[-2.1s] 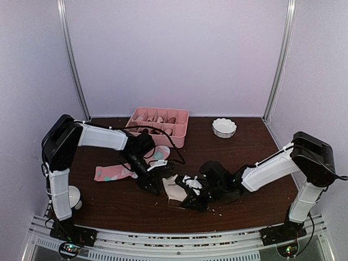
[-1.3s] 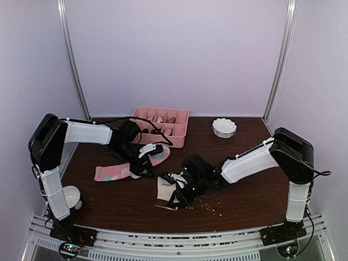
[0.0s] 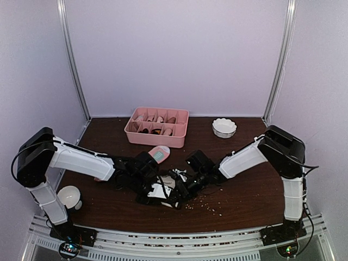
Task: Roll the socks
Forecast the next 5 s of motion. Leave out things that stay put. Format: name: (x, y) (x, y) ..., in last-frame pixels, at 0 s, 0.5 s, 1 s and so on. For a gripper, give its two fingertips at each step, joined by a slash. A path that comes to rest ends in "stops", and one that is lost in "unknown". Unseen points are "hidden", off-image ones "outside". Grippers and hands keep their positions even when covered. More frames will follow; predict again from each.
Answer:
cream and brown sock: (169, 192) (170, 191) (170, 187) (169, 186) (168, 186) (166, 185) (165, 186) (166, 190) stops
robot's left gripper: (163, 197)/(161, 204) (164, 197)/(163, 201) (165, 193)/(165, 195) (163, 194)/(163, 195) (163, 195)/(163, 195) (163, 196)/(162, 197) (162, 195)/(161, 197) (159, 182)/(158, 188) (165, 176)/(165, 182) (165, 174)/(164, 180) (151, 154)/(152, 169)
robot's right gripper: (171, 202)/(171, 202) (172, 201)/(173, 201) (183, 191)/(190, 189) (202, 172)/(219, 165) (181, 200)/(186, 184) (173, 200)/(174, 190) (172, 196)/(172, 195) (171, 201)/(171, 199) (169, 201)/(170, 200) (167, 197)/(168, 197) (169, 197)/(170, 197)

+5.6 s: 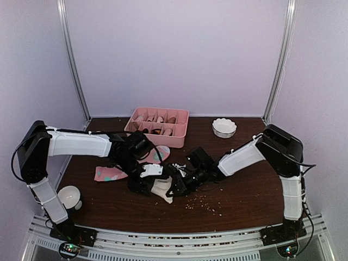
cream and brown sock: (164, 188) (165, 188) (169, 185) (169, 184) (170, 186) (174, 192) (174, 192) (172, 191) (168, 189) stops
robot's left gripper: (152, 183)/(150, 195) (159, 190)/(159, 193) (163, 189)/(163, 190) (163, 188)/(163, 188) (165, 192)/(165, 192) (170, 200)/(170, 200) (170, 200)/(170, 200) (169, 196)/(167, 199) (158, 179)/(156, 187) (160, 187)/(157, 196) (164, 190)/(162, 197)
robot's right gripper: (170, 196)/(171, 196) (170, 196)/(171, 196) (175, 193)/(180, 193) (197, 186)/(214, 179) (190, 199)/(200, 179) (181, 207)/(181, 192) (180, 207)/(178, 196) (176, 201)/(176, 199) (170, 201)/(170, 200) (171, 198)/(171, 198) (172, 198)/(172, 197)

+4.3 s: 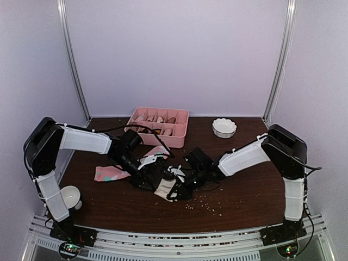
cream and brown sock: (166, 189) (168, 189) (170, 189) (172, 187) (174, 189) (174, 190) (173, 191) (172, 192) (169, 193) (167, 194) (166, 195)
robot's left gripper: (158, 182)/(155, 191) (163, 190)/(161, 198) (166, 192)/(165, 193) (170, 192)/(169, 193) (170, 193)/(170, 194) (170, 193)/(169, 193) (170, 194)/(169, 195) (170, 196)/(169, 197) (170, 195)/(168, 197) (155, 150)/(153, 167) (145, 160)/(146, 178)
robot's right gripper: (170, 199)/(170, 198) (171, 198)/(172, 197) (172, 196)/(174, 195) (178, 192)/(188, 186) (209, 177)/(227, 171) (184, 199)/(188, 182) (175, 202)/(176, 194) (178, 199)/(178, 189) (175, 196)/(175, 192) (171, 199)/(171, 197) (170, 200)/(171, 199)

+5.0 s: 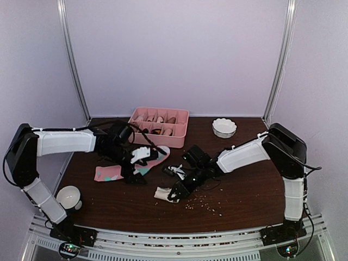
cream and brown sock: (166, 195) (168, 196) (170, 197) (174, 200) (177, 203) (179, 209) (178, 209) (176, 209) (172, 200) (166, 183) (159, 178)
robot's left gripper: (147, 165)/(147, 184) (163, 188)/(159, 202) (165, 193)/(164, 196) (170, 192)/(169, 196) (171, 204)/(167, 210) (174, 206)/(170, 210) (173, 207)/(170, 209) (170, 207)/(168, 208) (169, 200)/(161, 204) (144, 129)/(143, 150) (151, 160)/(142, 181)
robot's right gripper: (171, 200)/(172, 199) (172, 200)/(173, 200) (172, 199)/(174, 200) (187, 195)/(193, 193) (204, 168)/(223, 160) (203, 202)/(214, 183) (181, 218)/(183, 200) (177, 214)/(177, 206) (177, 204)/(177, 201) (170, 184)/(172, 182) (160, 173)/(162, 172)

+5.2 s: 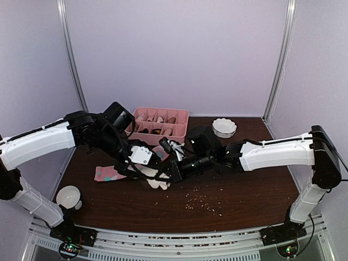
cream and brown sock: (155, 178) (152, 173) (151, 170) (150, 167) (150, 161) (151, 151) (152, 141) (153, 139) (153, 139) (153, 138) (164, 129)
robot's left gripper: (153, 160)/(146, 178) (152, 158)/(146, 173) (150, 155)/(145, 169) (150, 156)/(145, 170) (148, 157)/(147, 160) (150, 153)/(149, 156) (155, 156)/(154, 158) (156, 156)/(155, 157) (156, 156)/(155, 158) (155, 159)/(154, 160) (152, 144)/(145, 155)
robot's right gripper: (156, 177)/(157, 177) (150, 171)/(151, 172) (149, 164)/(149, 166) (148, 159)/(148, 161) (147, 156)/(147, 161) (165, 143)/(179, 147) (171, 148)/(188, 139) (150, 154)/(162, 141) (148, 145)/(156, 138) (146, 144)/(152, 139) (158, 134)/(159, 134)

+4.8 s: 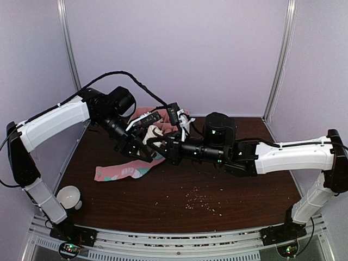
cream and brown sock: (153, 137) (179, 115) (182, 106) (188, 109) (181, 120) (178, 131) (185, 136) (189, 115) (192, 118) (193, 126) (192, 127)
pink divided organizer box: (157, 127) (157, 127) (157, 127) (157, 127) (157, 127) (157, 127) (163, 132) stops
robot's left gripper: (155, 156)/(152, 160) (120, 138)/(122, 143) (110, 159)/(113, 165) (109, 157)/(112, 163) (108, 159)/(111, 165) (107, 161)/(110, 167) (105, 160)/(108, 167) (105, 160)/(108, 167) (105, 160)/(108, 168) (105, 161)/(108, 169) (104, 163)/(107, 172)
robot's right gripper: (149, 140)/(150, 139) (183, 102)/(185, 102) (180, 107)/(182, 106) (189, 108)/(190, 108) (180, 119)/(182, 119) (178, 133)/(180, 133) (186, 140)/(187, 140) (188, 109)/(190, 110) (193, 124)/(195, 124) (192, 121)/(199, 123) (191, 119)/(199, 121)

